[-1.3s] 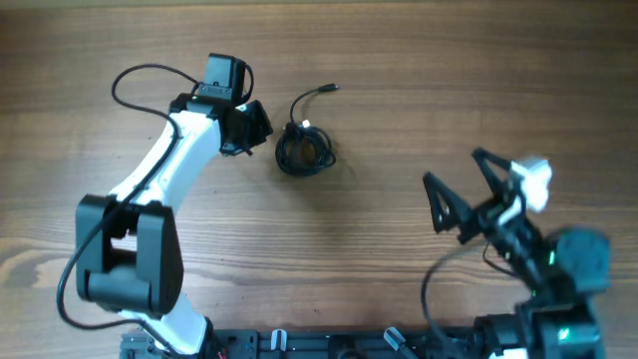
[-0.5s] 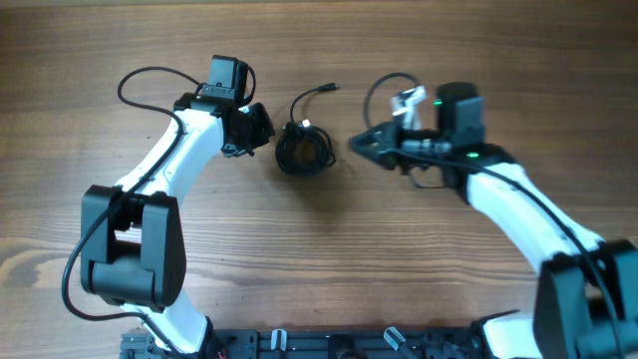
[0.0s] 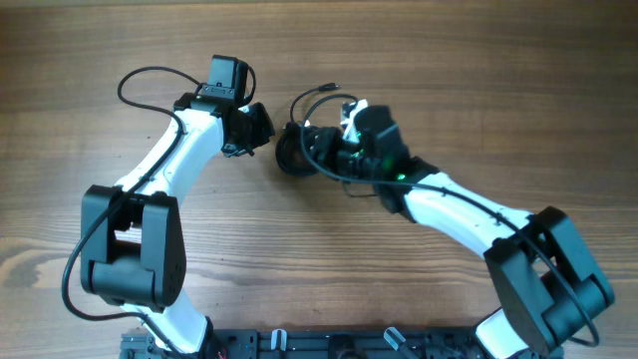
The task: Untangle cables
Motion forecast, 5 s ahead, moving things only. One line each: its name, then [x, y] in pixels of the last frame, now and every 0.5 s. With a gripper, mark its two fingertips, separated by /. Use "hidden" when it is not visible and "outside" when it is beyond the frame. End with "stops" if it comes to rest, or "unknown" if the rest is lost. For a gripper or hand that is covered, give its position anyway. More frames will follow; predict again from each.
black cable bundle: [305, 146] [305, 146] [305, 146] [305, 146] [332, 159] [357, 169] [362, 171] stops
robot's left gripper: [261, 138]/[265, 136] [260, 138]/[266, 136] [260, 139]/[266, 136] [260, 139]/[266, 136] [259, 139]/[267, 135] [260, 139]/[268, 136] [282, 138]/[282, 138] [295, 147]/[298, 144] [315, 150]/[323, 146] [312, 148]/[329, 137] [328, 149]/[343, 141]
robot's right gripper: [294, 145]/[303, 153] [311, 176]/[323, 184] [316, 159]/[329, 169] [321, 169]/[325, 171] [353, 172]/[354, 172] [365, 162]/[389, 170] [367, 155]/[379, 160] [370, 163]/[375, 165] [366, 169]/[375, 174] [364, 161]/[371, 165] [360, 162]/[362, 163]

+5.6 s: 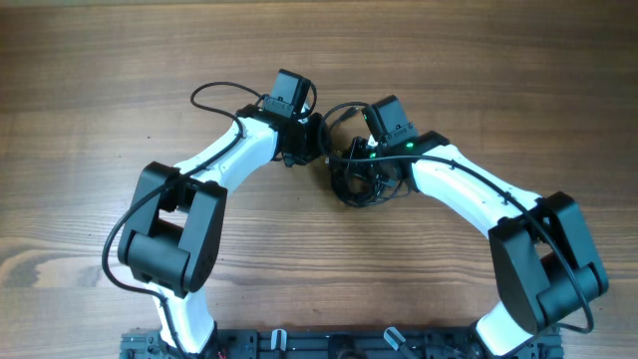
black cable bundle: [360, 173] [360, 173] [360, 173] [360, 174] [360, 174] [359, 173] [354, 172] [321, 165] [317, 167] stops
robot's left gripper: [324, 151]/[332, 146] [320, 155]/[330, 149] [321, 156]/[326, 153] [330, 158]/[332, 157] [335, 160]/[336, 160] [340, 157]/[340, 157] [330, 148]/[330, 148] [288, 138]/[289, 138] [294, 142]/[294, 142] [298, 142]/[298, 142] [303, 145]/[303, 145]
robot's right gripper: [349, 167]/[351, 167] [350, 166]/[352, 167] [349, 166]/[352, 167] [349, 165]/[351, 166] [348, 162]/[350, 163] [344, 156]/[347, 158] [350, 162]/[356, 164] [323, 169]/[334, 170] [299, 171]/[308, 166] [303, 162]/[312, 154] [302, 164]/[311, 156]

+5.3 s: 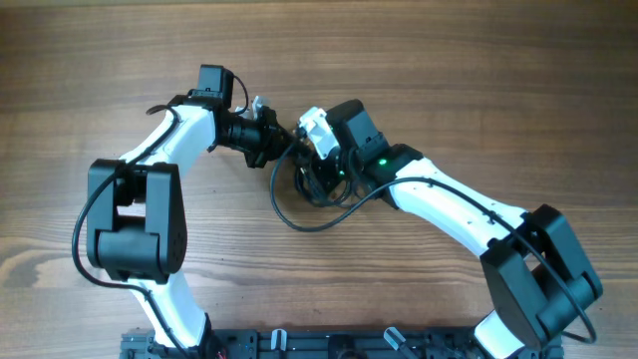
black cable bundle: [320, 172] [318, 173] [322, 173] [320, 173] [325, 175] [322, 175] [306, 195] [305, 197] [306, 187] [309, 182] [311, 180]
robot's left gripper: [303, 147]/[303, 147] [293, 152]/[302, 138] [282, 155]/[284, 151] [290, 160]/[296, 147] [304, 155]/[305, 153] [305, 147]/[305, 146] [285, 134]/[285, 134] [275, 138]/[275, 138] [283, 153]/[286, 143] [293, 153]/[294, 145] [292, 154]/[295, 141]
robot's right gripper: [304, 162]/[306, 161] [304, 162]/[305, 162] [309, 159]/[310, 158] [306, 157]/[307, 156] [307, 158]/[308, 157] [308, 156]/[309, 156] [301, 178]/[301, 177] [293, 179]/[293, 178] [299, 164]/[300, 163] stops

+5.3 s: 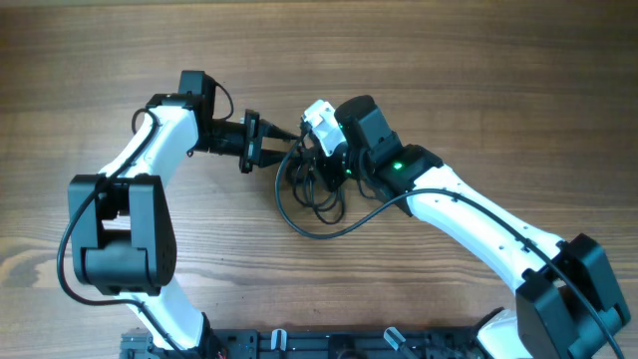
black cable bundle: [313, 178] [312, 178] [312, 177] [312, 176] [312, 175] [313, 173] [311, 176] [311, 175] [312, 171] [315, 177] [321, 206]
robot's left gripper: [299, 155]/[301, 140] [298, 155]/[300, 143] [298, 151]/[300, 141] [301, 144]/[301, 142] [301, 142]/[301, 142] [301, 143]/[301, 143] [301, 143]/[302, 142] [301, 141]/[301, 141] [303, 141]/[303, 140] [306, 139]/[306, 138] [296, 135]/[296, 135]
robot's right gripper: [307, 155]/[308, 154] [309, 152]/[310, 151] [306, 153]/[307, 152] [306, 153]/[307, 152] [300, 154]/[311, 145] [317, 164]/[325, 157] [307, 169]/[313, 165] [307, 157]/[315, 152] [310, 153]/[311, 152] [311, 158]/[312, 157] [319, 214]/[319, 213]

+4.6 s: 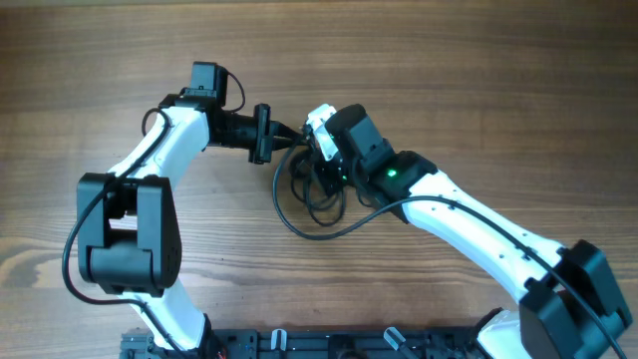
black cable bundle: [316, 178] [322, 213] [316, 191] [316, 172] [314, 171] [312, 172] [311, 171] [311, 169] [307, 169] stops
robot's left gripper: [308, 141]/[308, 141] [295, 135]/[295, 135] [299, 135]/[299, 134] [299, 141]/[300, 128] [300, 139]/[300, 129] [299, 138]/[300, 129] [298, 137]/[299, 126] [299, 138]/[299, 126] [299, 138]/[299, 126] [299, 132]/[299, 132] [299, 131]/[299, 130]
robot's right gripper: [314, 162]/[315, 161] [318, 214]/[319, 213] [307, 163]/[308, 162] [314, 148]/[315, 147] [308, 154]/[309, 153] [307, 152]/[308, 151] [308, 148]/[309, 147] [304, 148]/[305, 147] [302, 148]/[303, 147] [299, 146]/[304, 142] [302, 141]/[316, 130]

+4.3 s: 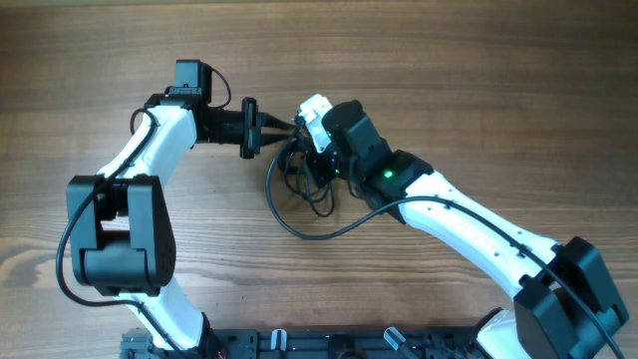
robot's left gripper: [299, 133]/[299, 131] [299, 130]/[299, 130] [299, 130]/[299, 130] [299, 131]/[299, 130] [299, 132]/[299, 131] [299, 131]/[299, 131] [303, 137]/[303, 136] [308, 140]/[308, 140] [288, 135]/[288, 134] [291, 142]/[291, 142] [293, 146]/[293, 146]
robot's right gripper: [301, 145]/[303, 144] [293, 148]/[307, 137] [312, 144]/[319, 141] [311, 155]/[320, 150] [299, 157]/[308, 149] [300, 150]/[305, 146] [312, 156]/[313, 155] [326, 166]/[327, 165] [321, 169]/[329, 160] [302, 154]/[310, 145] [297, 154]/[304, 147]

